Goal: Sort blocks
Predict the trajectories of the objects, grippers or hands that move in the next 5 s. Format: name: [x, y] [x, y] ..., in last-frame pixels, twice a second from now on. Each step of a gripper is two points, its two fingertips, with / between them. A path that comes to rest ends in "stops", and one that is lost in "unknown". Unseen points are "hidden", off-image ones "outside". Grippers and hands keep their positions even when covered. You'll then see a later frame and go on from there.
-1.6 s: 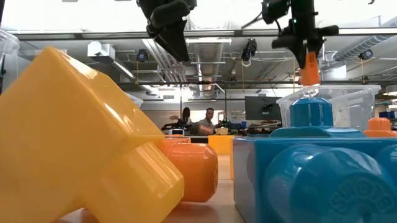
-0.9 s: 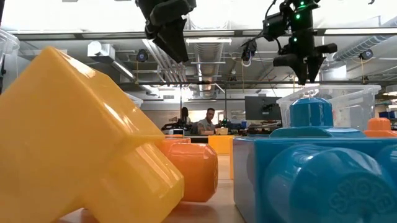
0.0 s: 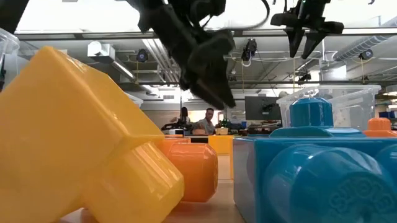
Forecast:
small yellow block: [221, 144] [221, 144] [221, 144] [211, 121] [163, 78] [121, 69] [111, 71] hidden hidden hidden hidden
left gripper: [221, 110]/[233, 107] [223, 134]/[231, 136] [224, 150]/[230, 154] [212, 127]/[216, 129] [162, 81]/[166, 83] [118, 73]/[125, 75] [107, 74]/[118, 76] [113, 72]/[125, 72] [116, 63]/[131, 59] [112, 77]/[131, 76] [102, 81]/[125, 84]
right gripper: [292, 58]/[304, 59] [293, 61]/[307, 62] [294, 63]/[308, 65] [294, 65]/[308, 66] [297, 68]/[309, 69] [293, 67]/[304, 69] [288, 65]/[299, 68] [288, 64]/[299, 68] [288, 64]/[299, 68] [288, 64]/[299, 68] [291, 66]/[302, 69]

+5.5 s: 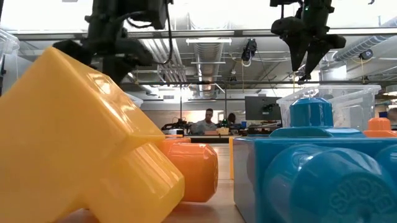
orange block: hidden hidden hidden hidden hidden hidden hidden [190, 34] [216, 4] hidden hidden
left gripper: [91, 97]/[113, 101] [86, 113]/[107, 119] [82, 129]/[103, 135] [81, 142]/[100, 147] [82, 152]/[98, 157] [86, 152]/[96, 157] [128, 103]/[138, 105] [189, 32]/[202, 26] [213, 4]/[220, 0] outside outside
right gripper: [294, 72]/[307, 76] [294, 72]/[307, 76] [294, 72]/[306, 76] [294, 72]/[306, 76] [294, 72]/[306, 76] [294, 72]/[306, 76] [291, 68]/[304, 73] [274, 51]/[287, 61] [234, 8]/[233, 0] outside outside

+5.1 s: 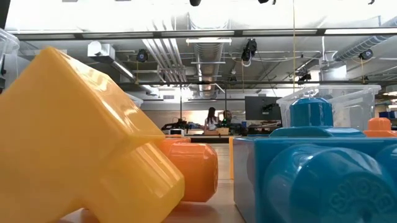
orange block: hidden hidden hidden hidden [229, 1] [265, 29] [310, 65] hidden hidden hidden hidden
left gripper: outside outside outside outside outside outside outside [212, 8]/[212, 0] [204, 11]/[205, 0] [196, 11]/[198, 4] [191, 13]/[193, 9]
right gripper: outside outside outside outside outside outside [298, 69]/[312, 63] [297, 71]/[310, 69] [285, 66]/[296, 69] [284, 49]/[291, 54] [292, 35]/[301, 42]

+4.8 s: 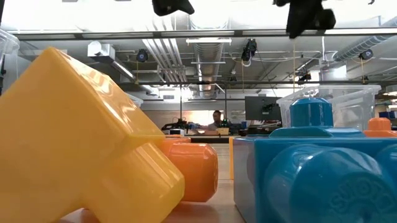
blue block: [315, 142] [315, 142] [315, 142] [315, 142] [308, 142] [283, 142] [230, 140] [229, 140] [229, 140] [229, 140] [226, 140]
left gripper: [192, 14]/[194, 9] [189, 12]/[192, 9] [184, 12]/[188, 9] [175, 14]/[179, 11] [174, 15]/[178, 12] [173, 15]/[177, 12] [169, 16]/[172, 13] outside outside outside outside
right gripper: [288, 33]/[292, 38] [299, 39]/[314, 47] [303, 48]/[329, 59] [286, 70]/[318, 81] [278, 81]/[306, 93] [262, 89]/[280, 103] [219, 93]/[222, 97] [225, 76]/[229, 80] [228, 76]/[239, 83] [223, 102]/[246, 113] [218, 134]/[244, 133]

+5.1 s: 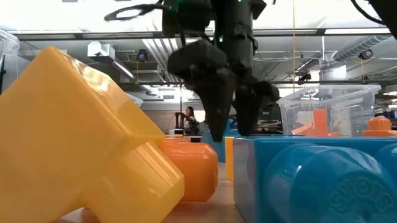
blue block: [224, 140] [222, 139] [203, 72] hidden hidden hidden hidden hidden hidden hidden hidden
right gripper: [218, 142]/[244, 136] [236, 151]/[248, 147] [216, 83]/[228, 85] outside outside outside outside outside outside [210, 30]/[209, 17] [218, 43]/[215, 33]

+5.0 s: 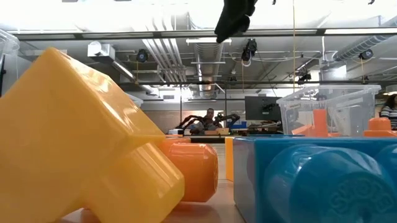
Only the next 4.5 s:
right gripper: [218, 43]/[215, 33] [219, 46]/[216, 36] [215, 43]/[211, 34] [215, 43]/[211, 34] [237, 37]/[234, 30] [264, 30]/[263, 25] [317, 40]/[314, 36] [370, 71]/[367, 65] [377, 95]/[382, 90] [381, 118]/[394, 115]

